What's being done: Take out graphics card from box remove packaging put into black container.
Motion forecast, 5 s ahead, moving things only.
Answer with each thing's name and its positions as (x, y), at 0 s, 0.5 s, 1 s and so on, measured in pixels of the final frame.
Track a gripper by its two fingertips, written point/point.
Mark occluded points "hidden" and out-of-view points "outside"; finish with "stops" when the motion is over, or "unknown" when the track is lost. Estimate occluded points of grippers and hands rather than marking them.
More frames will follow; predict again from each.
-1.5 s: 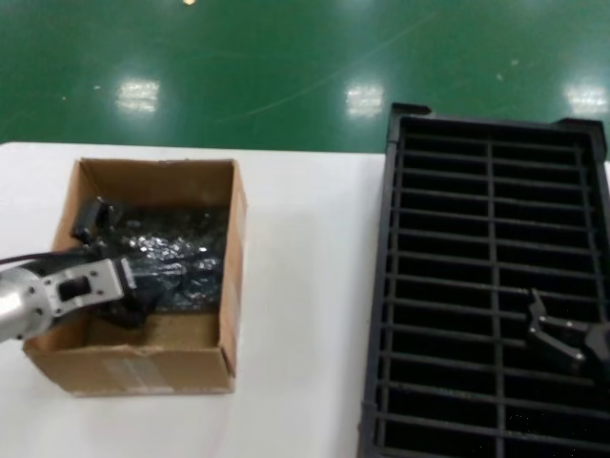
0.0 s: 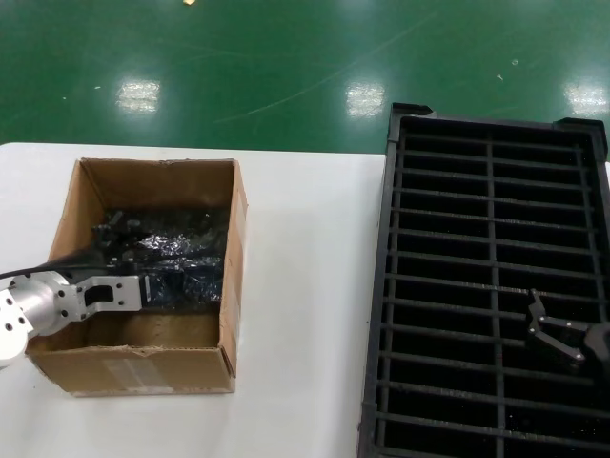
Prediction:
translucent anti-static bag: (158, 244) (160, 244) (157, 225) (159, 230) (161, 234) (169, 240) stops
graphics card: (164, 237) (166, 238) (165, 223) (164, 228) (164, 234) (169, 240) stops
robot's left gripper: (144, 237)/(148, 264) (145, 242)/(147, 253) (128, 210)/(129, 214) (104, 163)/(106, 168) (110, 177)/(112, 183) (151, 214)/(152, 220) stops
robot's right gripper: (537, 293)/outside (537, 293)/outside (537, 293)/outside (537, 293)/outside (537, 293)/outside (534, 292)/outside (391, 270)/(482, 238) (311, 277)/(389, 226) (246, 302)/(293, 257) (249, 310)/(268, 289) (242, 279)/(247, 273)

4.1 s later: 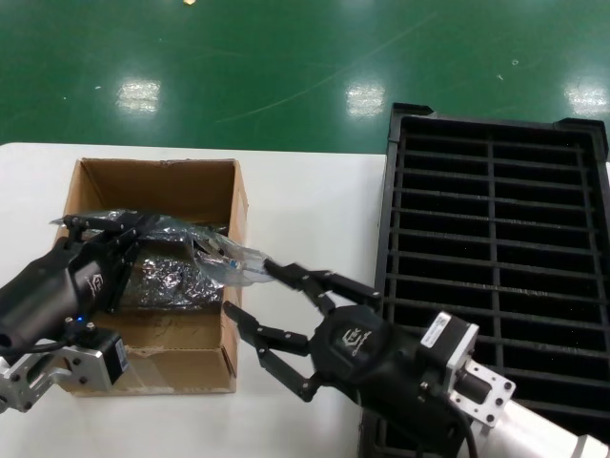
robot's right gripper: (239, 307)/(276, 267) (251, 306)/(268, 288) (240, 270)/(244, 267) (230, 260)/(234, 257) (216, 257)/(222, 251) (199, 256)/(214, 242) (180, 268)/(227, 225) (175, 264)/(214, 230) (186, 252)/(206, 236) (195, 246)/(200, 242) (204, 245)/(209, 241)

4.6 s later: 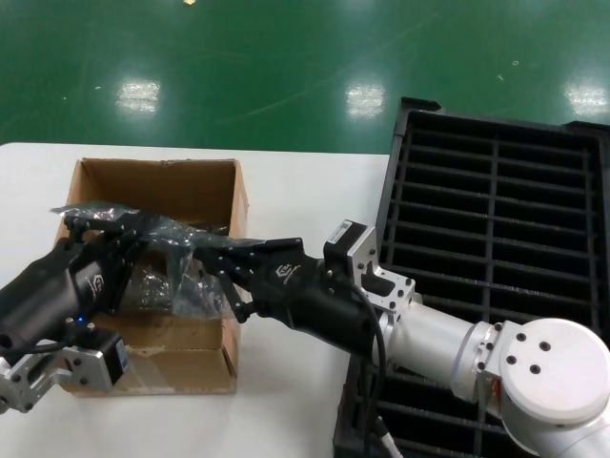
translucent anti-static bag: (167, 248) (164, 243) (162, 238) (166, 242) (171, 249) (165, 246) (163, 245) (165, 245) (168, 246) (170, 237) (178, 227)
graphics card: (169, 245) (168, 244) (167, 244) (170, 246) (173, 249) (171, 248) (173, 249) (181, 253) (189, 256) (266, 260) (363, 267)
robot's right gripper: (197, 246)/(202, 242) (205, 244)/(210, 240) (194, 242)/(209, 230) (179, 262)/(215, 232) (180, 258)/(223, 223) (180, 253)/(204, 233) (187, 247)/(198, 238) (201, 245)/(209, 237) (226, 243)/(235, 233) (306, 239)/(314, 226) (412, 245)/(420, 231)

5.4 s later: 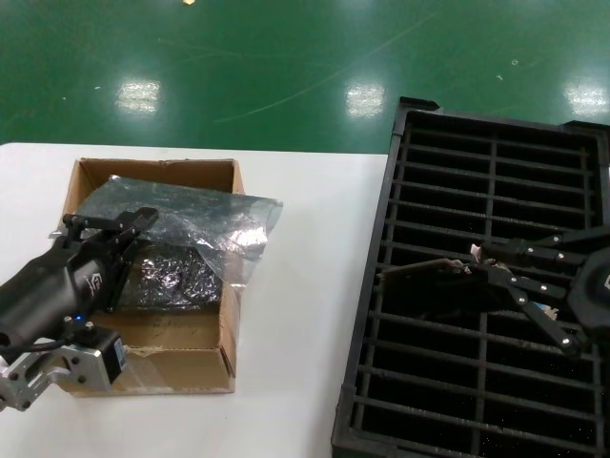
graphics card: (448, 288) (450, 288) (478, 393) (470, 447) (447, 448) (429, 411) (439, 398) (447, 380) (448, 378) (451, 372) (453, 374)
robot's right gripper: (479, 262)/(487, 250) (483, 264)/(490, 252) (492, 348)/(496, 333) (486, 409)/(488, 393) (457, 426)/(459, 410) (437, 366)/(440, 352) (445, 366)/(450, 353) (455, 347)/(460, 334) (458, 351)/(463, 338) (463, 336)/(468, 324) (466, 341)/(471, 329)

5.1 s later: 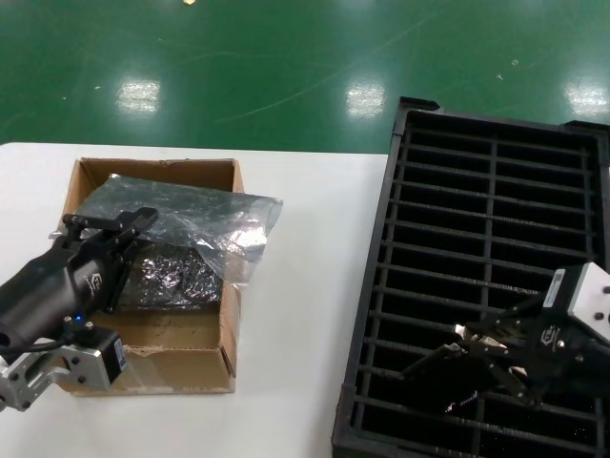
translucent anti-static bag: (178, 225) (178, 225) (178, 225) (178, 225) (178, 225) (232, 211) (294, 229) (288, 290) (283, 341) (291, 343) (295, 343)
graphics card: (454, 375) (442, 377) (440, 382) (430, 396) (440, 401) stops
robot's left gripper: (151, 214)/(152, 220) (151, 214)/(152, 220) (151, 214)/(152, 220) (151, 214)/(152, 220) (151, 214)/(152, 220) (177, 206)/(179, 212) (266, 220)/(271, 225) (276, 253)/(283, 257) (203, 123)/(234, 142) (143, 78)/(209, 121) (137, 103)/(232, 157)
robot's right gripper: (466, 341)/(471, 329) (450, 348)/(454, 335) (439, 357)/(444, 337) (428, 382)/(440, 332) (438, 367)/(469, 285) (464, 330)/(521, 232) (465, 333)/(524, 230) (465, 333)/(524, 230) (465, 333)/(524, 230) (444, 321)/(509, 221) (425, 289)/(502, 201)

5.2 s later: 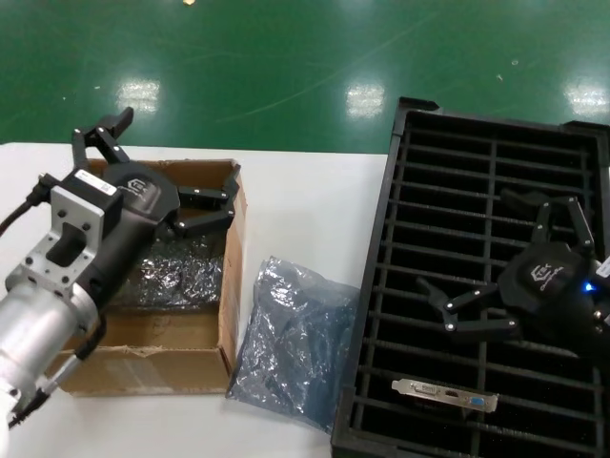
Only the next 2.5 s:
robot's left gripper: (133, 117)/(234, 169) (122, 159)/(227, 198) (104, 213)/(208, 236) (85, 272)/(186, 282) stops
robot's right gripper: (426, 276)/(509, 194) (447, 252)/(543, 192) (487, 254)/(591, 220) (527, 285)/outside stops

